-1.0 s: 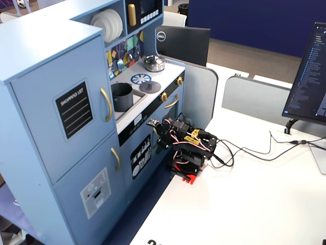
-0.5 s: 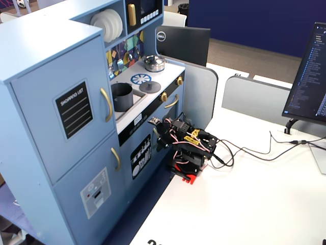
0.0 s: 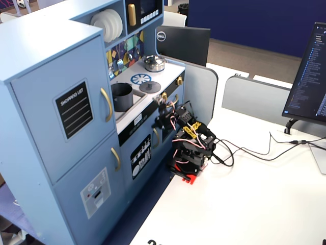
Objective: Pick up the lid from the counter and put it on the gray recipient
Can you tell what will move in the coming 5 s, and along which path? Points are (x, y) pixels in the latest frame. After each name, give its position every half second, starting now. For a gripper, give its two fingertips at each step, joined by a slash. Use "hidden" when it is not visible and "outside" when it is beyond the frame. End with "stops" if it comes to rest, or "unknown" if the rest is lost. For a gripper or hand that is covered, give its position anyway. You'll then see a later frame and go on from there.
gray round lid: (150, 87) (150, 87) (150, 87) (150, 87) (150, 87) (149, 87) (143, 81) (133, 76) (126, 82) (120, 87) (121, 88)
black robot gripper: (152, 127)/(153, 126) (148, 89)/(149, 87) (145, 87)/(147, 86) (142, 87)/(150, 85) (142, 86)/(150, 84) (144, 86)/(148, 84) (139, 80)/(142, 77) (129, 74)/(132, 72) (121, 81)/(124, 79) (114, 86)/(117, 84) (113, 87)/(116, 85)

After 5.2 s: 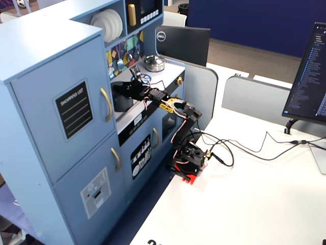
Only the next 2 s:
black robot gripper: (113, 88)/(116, 85) (120, 95)/(127, 88) (139, 112)/(143, 107) (151, 136)/(153, 134) (158, 152)/(159, 150)

